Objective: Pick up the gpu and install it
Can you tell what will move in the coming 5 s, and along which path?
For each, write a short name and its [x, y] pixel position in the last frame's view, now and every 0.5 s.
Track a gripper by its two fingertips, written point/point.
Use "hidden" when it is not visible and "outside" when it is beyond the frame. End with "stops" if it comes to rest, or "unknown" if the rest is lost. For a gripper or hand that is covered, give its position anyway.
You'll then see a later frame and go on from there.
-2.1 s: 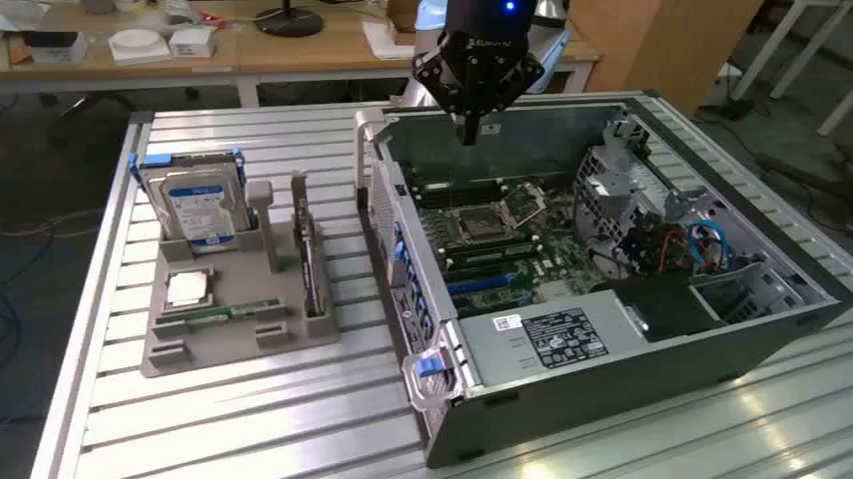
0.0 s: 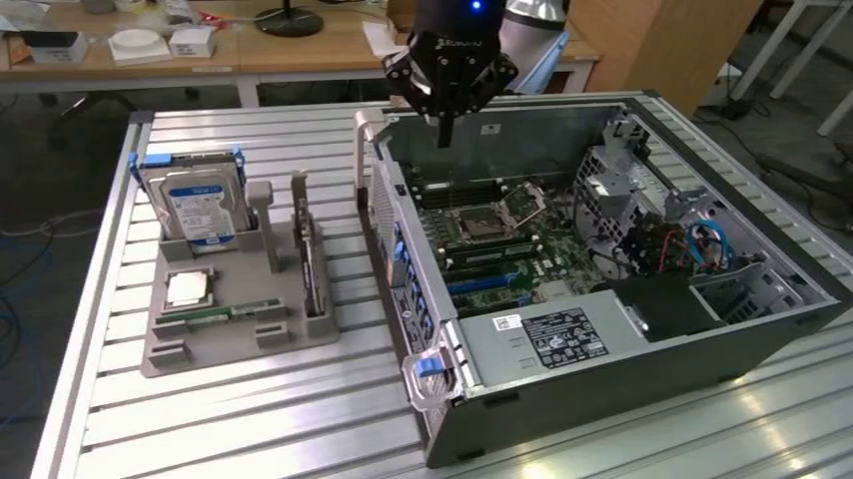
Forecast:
gripper: [439, 144]/[439, 144] [430, 145]/[430, 145] [421, 146]/[421, 146] [414, 147]/[414, 147] [406, 147]/[406, 147] [397, 148]/[396, 148] [389, 149]/[388, 149] [381, 150]/[380, 150] [371, 150]/[371, 150] [364, 151]/[364, 151] [357, 152]/[357, 152]

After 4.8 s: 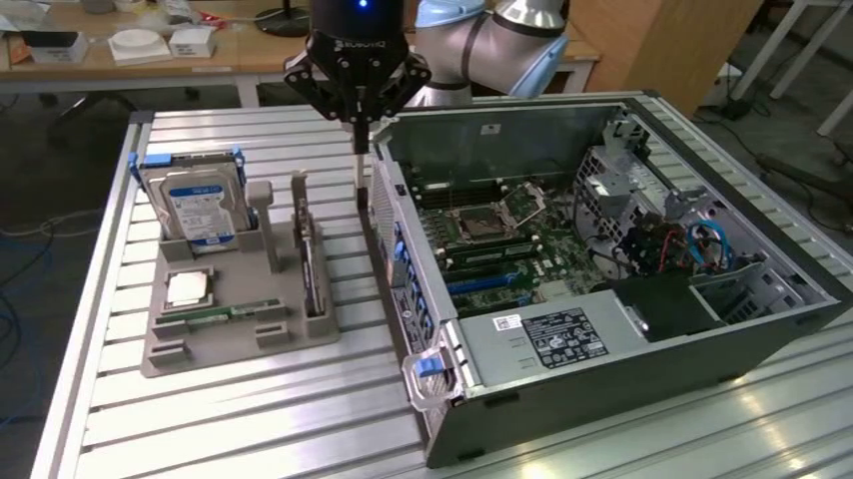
gripper: [360, 152]/[360, 152] [353, 152]/[353, 152] [344, 153]/[344, 153] [335, 154]/[335, 154] [326, 155]/[326, 155] [316, 156]/[316, 156] [307, 157]/[307, 157] [299, 157]/[299, 157] stops

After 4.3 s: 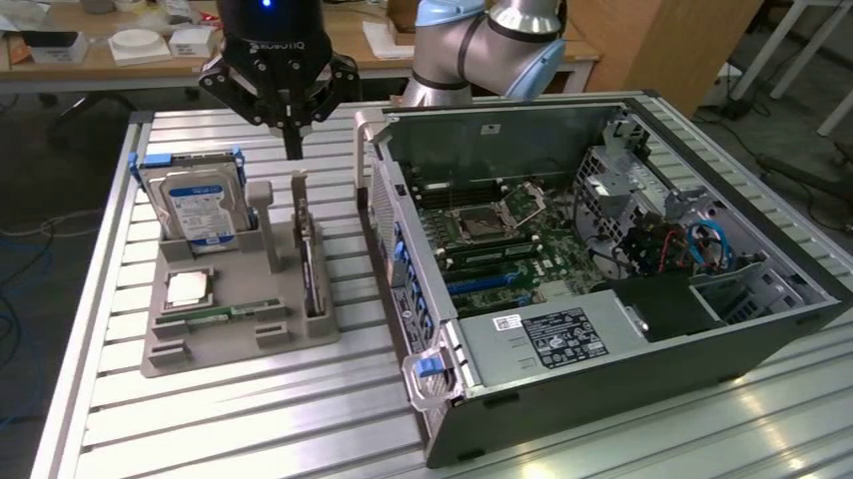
gripper: [295, 158]/[295, 158] [296, 158]/[295, 158] [297, 158]/[294, 158] [309, 157]/[282, 158] [318, 155]/[272, 158] [320, 155]/[268, 159] [320, 156]/[268, 163] [320, 160]/[269, 166] [320, 166]/[269, 170] [321, 173]/[271, 177] [321, 179]/[272, 183]

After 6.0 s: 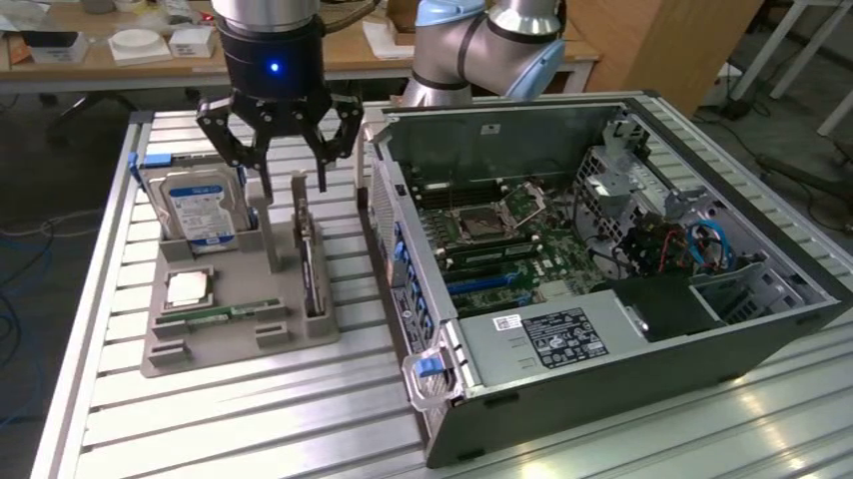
gripper: [320, 189]/[272, 194] [321, 195]/[272, 199] [321, 201]/[274, 206] [322, 207]/[275, 212] [322, 213]/[276, 218] [323, 219]/[277, 224] [323, 225]/[278, 230] [323, 230]/[279, 235] [324, 236]/[280, 241] [324, 241]/[281, 246] [325, 246]/[282, 251]

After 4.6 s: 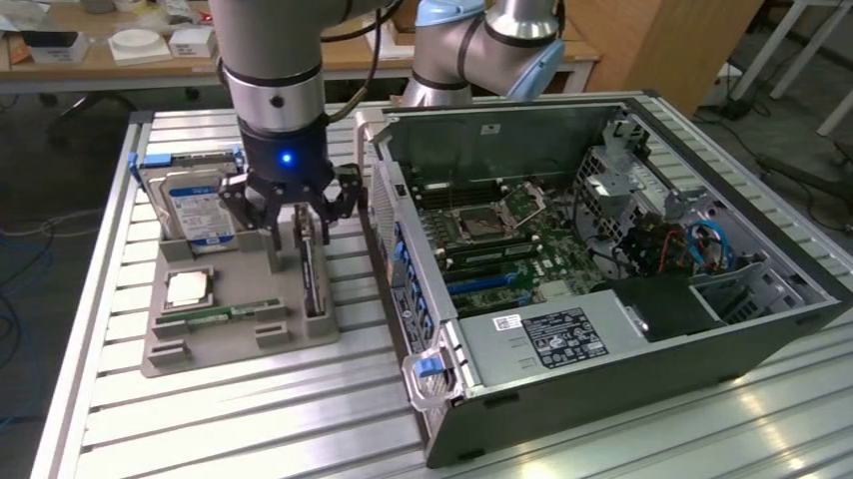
gripper: [324, 242]/[281, 247] [325, 247]/[282, 252] [326, 253]/[283, 256] [326, 256]/[284, 259] [326, 260]/[285, 263] [327, 263]/[286, 266] [327, 263]/[286, 266] [327, 263]/[286, 266] [326, 263]/[288, 266] [318, 265]/[296, 266] [314, 265]/[300, 266]

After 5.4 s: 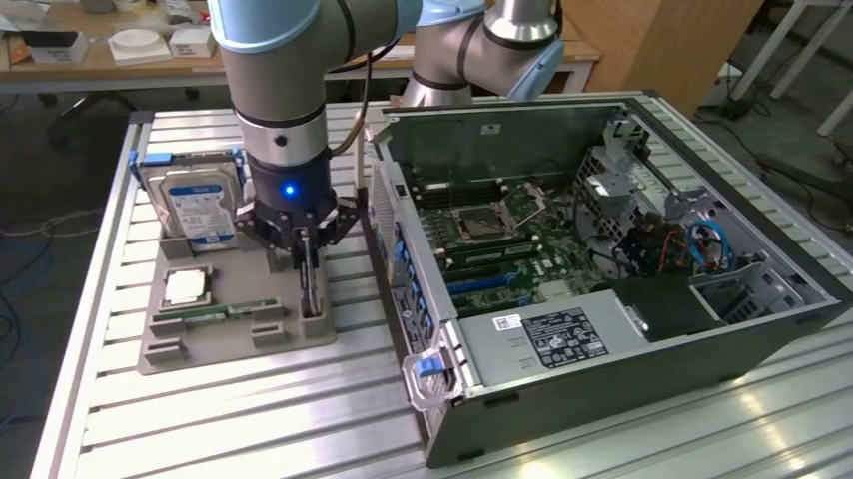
graphics card: [305, 254] [305, 254] [305, 252] [304, 247] [303, 243] [302, 239] [301, 235] [300, 232] [299, 227] [299, 221] [298, 215]
gripper: [314, 265]/[300, 266] [314, 265]/[300, 266] [314, 262]/[300, 263] [313, 258]/[299, 259] [313, 254]/[298, 256] [312, 250]/[298, 251] [312, 246]/[297, 247] [312, 243]/[297, 244] [311, 239]/[296, 240] [310, 235]/[295, 236] [310, 228]/[294, 229]

